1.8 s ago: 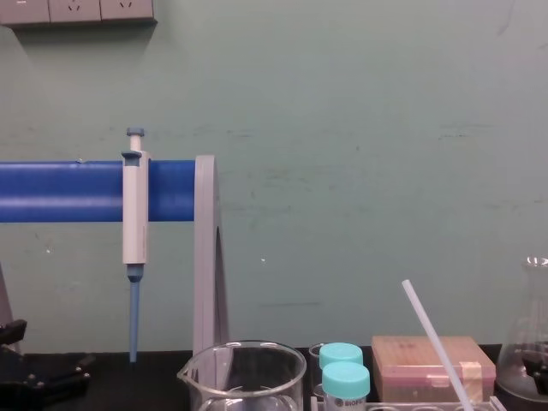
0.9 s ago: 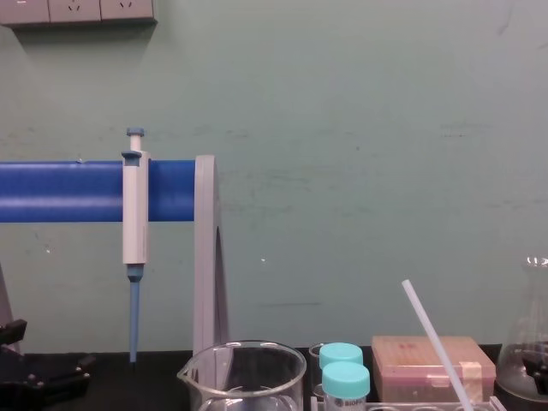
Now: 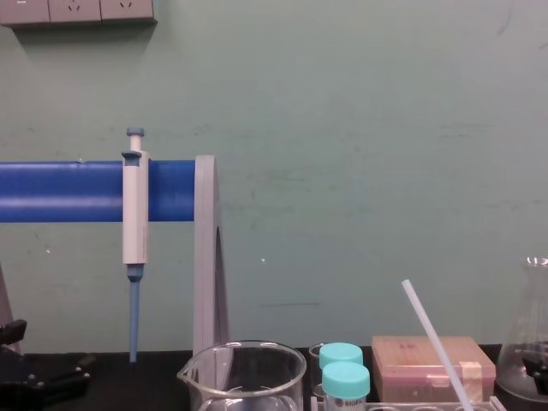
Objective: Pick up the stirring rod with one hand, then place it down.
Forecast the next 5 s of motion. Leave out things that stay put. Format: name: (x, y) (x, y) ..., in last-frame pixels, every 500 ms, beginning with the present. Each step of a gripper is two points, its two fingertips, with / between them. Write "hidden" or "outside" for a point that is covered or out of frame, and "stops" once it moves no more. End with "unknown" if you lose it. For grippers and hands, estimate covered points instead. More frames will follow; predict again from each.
white translucent stirring rod: (463, 400) (463, 400) (463, 400) (463, 400) (463, 400) (463, 400) (463, 394) (464, 378) (465, 362) (470, 330) (480, 261)
right black gripper: (537, 380)/(524, 359) (542, 360)/(527, 342) (501, 294)/(545, 282) (441, 325)/(485, 309) (401, 347)/(446, 328) (397, 351)/(437, 332) (404, 340)/(433, 326) (413, 319)/(437, 310) (423, 298)/(440, 293) (438, 263)/(451, 260) (456, 196)/(467, 195)

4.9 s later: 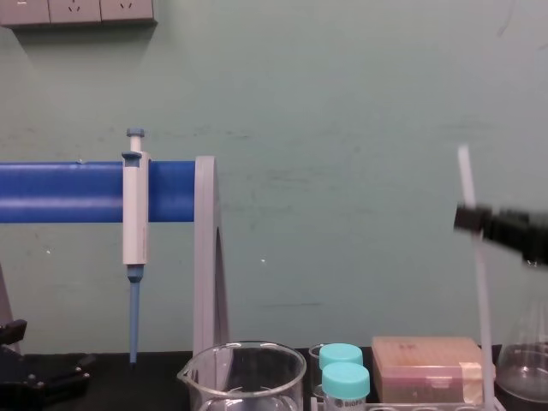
white translucent stirring rod: (481, 283) (474, 172) (469, 132) (467, 138) (467, 137) (469, 135) (473, 133) (474, 135) (479, 163) (487, 209) (489, 257)
right black gripper: (456, 218)/(467, 216) (455, 110)/(465, 111) (453, 73)/(463, 74) (450, 80)/(460, 80) (450, 79)/(460, 80) (452, 76)/(462, 76) (456, 74)/(466, 74) (458, 75)/(468, 75) (462, 102)/(472, 102) (468, 146)/(478, 146) (469, 192)/(479, 192)

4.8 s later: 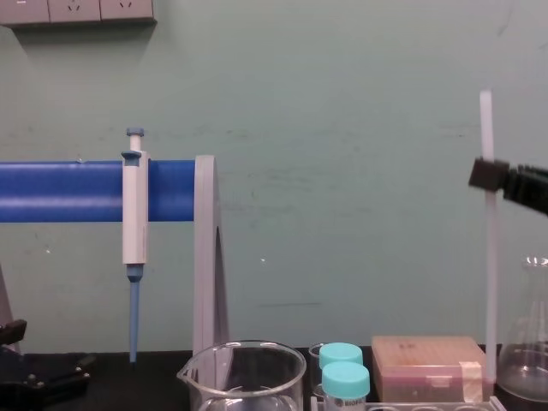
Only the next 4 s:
white translucent stirring rod: (492, 236) (486, 287) (481, 337) (477, 382) (473, 395) (465, 398) (459, 400) stops
right black gripper: (472, 172)/(482, 172) (465, 222)/(475, 221) (458, 272)/(469, 270) (451, 317)/(462, 313) (447, 329)/(459, 323) (439, 331)/(459, 317) (448, 322)/(484, 303) (485, 315)/(527, 300) (521, 339)/(542, 327)

